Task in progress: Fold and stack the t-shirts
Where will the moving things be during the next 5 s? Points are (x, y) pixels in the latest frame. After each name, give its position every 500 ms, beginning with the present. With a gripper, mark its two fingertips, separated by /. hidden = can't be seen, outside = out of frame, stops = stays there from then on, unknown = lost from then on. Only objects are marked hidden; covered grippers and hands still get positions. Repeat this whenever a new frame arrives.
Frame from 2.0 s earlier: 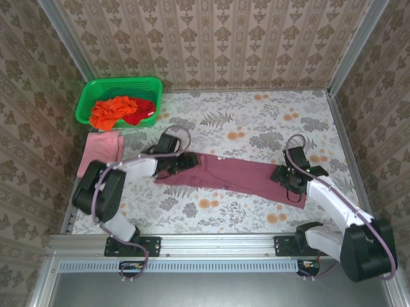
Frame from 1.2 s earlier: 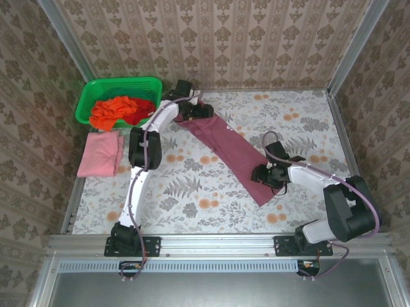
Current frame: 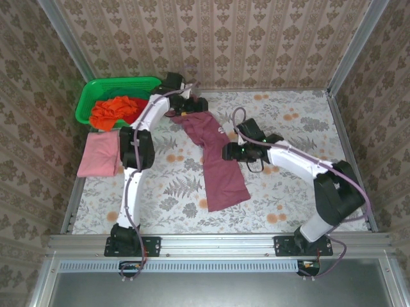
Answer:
maroon t-shirt: (216, 154) (216, 154) (216, 154) (222, 151) (227, 149) (231, 147) (231, 147) (231, 147) (231, 150) (233, 155) (233, 145)
robot's left gripper: (190, 112)/(206, 110) (175, 120)/(194, 119) (175, 159)/(195, 164) (173, 157)/(194, 164) (176, 159)/(195, 167) (179, 155)/(192, 176) (181, 169)/(189, 193) (181, 172)/(188, 196) (179, 171)/(187, 195) stops
robot's right gripper: (225, 155)/(237, 156) (200, 125)/(209, 126) (193, 120)/(201, 122) (221, 111)/(230, 115) (224, 112)/(237, 116) (232, 154)/(246, 143) (225, 208)/(227, 189) (229, 207)/(229, 196) (229, 203)/(229, 202) (232, 199)/(232, 199) (236, 164)/(236, 163)

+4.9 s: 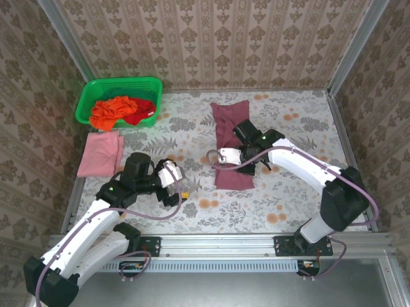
maroon t-shirt: (233, 146) (233, 141) (233, 141) (233, 141) (233, 143) (233, 148) (234, 153) (234, 159) stops
robot's left gripper: (179, 169)/(187, 193) (180, 169)/(188, 193) (180, 169)/(188, 193) (180, 169)/(188, 193) (180, 169)/(188, 193) (180, 169)/(187, 193) (178, 165)/(190, 185) (189, 158)/(207, 157) (212, 151)/(221, 148) (215, 149)/(220, 147) (218, 149)/(218, 149)
robot's right gripper: (236, 168)/(236, 168) (235, 148)/(235, 148) (234, 146)/(236, 130) (232, 177)/(233, 157) (232, 188)/(233, 172) (232, 179)/(233, 176) (235, 182)/(235, 182) (239, 192)/(239, 191) (239, 190)/(239, 190) stops

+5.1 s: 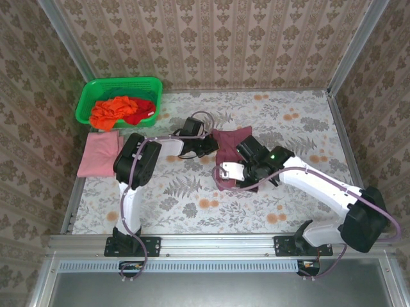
maroon t-shirt: (234, 160) (234, 153) (234, 152) stops
robot's left gripper: (218, 149)/(218, 149) (218, 149)/(219, 149) (218, 150)/(219, 150) (219, 150)/(219, 150) (218, 150)/(219, 150) (217, 149)/(220, 147) (196, 153)/(206, 148) (215, 141)/(220, 140) (210, 144)/(215, 143) (206, 132)/(218, 130) (215, 137)/(222, 135)
robot's right gripper: (237, 182)/(237, 182) (234, 150)/(234, 150) (233, 136)/(233, 136) (233, 135)/(233, 135) (229, 134)/(229, 123) (235, 126)/(250, 108) (248, 125)/(266, 124) (245, 134)/(253, 136) (244, 135)/(251, 137) (240, 133)/(251, 137) (239, 135)/(249, 138)

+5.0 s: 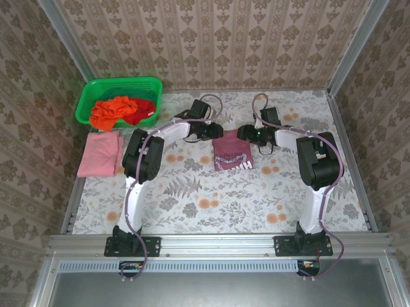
maroon t-shirt: (232, 150) (231, 151) (217, 152) (207, 154) (204, 154) (209, 153) (212, 152) (196, 155) (163, 156) (127, 154) (111, 152)
robot's left gripper: (216, 137)/(222, 135) (213, 140)/(224, 136) (179, 146)/(196, 141) (180, 159)/(196, 153) (187, 158)/(200, 153) (198, 157)/(206, 153) (206, 154)/(207, 153) (189, 155)/(190, 155) (162, 151)/(163, 152) (121, 150)/(123, 150) (97, 142)/(99, 142)
robot's right gripper: (239, 135)/(249, 139) (242, 146)/(253, 150) (230, 151)/(238, 154) (208, 151)/(217, 154) (212, 149)/(222, 152) (215, 148)/(221, 150) (214, 147)/(219, 149) (213, 145)/(230, 148) (203, 152)/(217, 148) (178, 158)/(188, 147) (180, 163)/(191, 153)

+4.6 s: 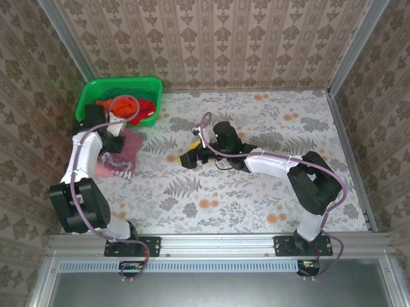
maroon t-shirt: (120, 153) (109, 152) (102, 150) (101, 150) (98, 150) (96, 151) stops
robot's left gripper: (117, 147)/(118, 147) (94, 142)/(96, 142) (97, 142)/(99, 142) (92, 145)/(99, 145) (81, 147)/(104, 144) (79, 137)/(103, 132) (100, 154)/(119, 146) (114, 137)/(137, 133) (125, 155)/(147, 155) (126, 150)/(147, 150) (126, 147)/(147, 147)
robot's right gripper: (178, 159)/(189, 149) (181, 163)/(192, 154) (180, 164)/(191, 155) (180, 164)/(192, 155) (180, 165)/(192, 156) (180, 165)/(192, 156) (182, 167)/(195, 158) (211, 148)/(228, 141) (281, 138)/(305, 140) (277, 145)/(299, 146) (276, 142)/(298, 144)

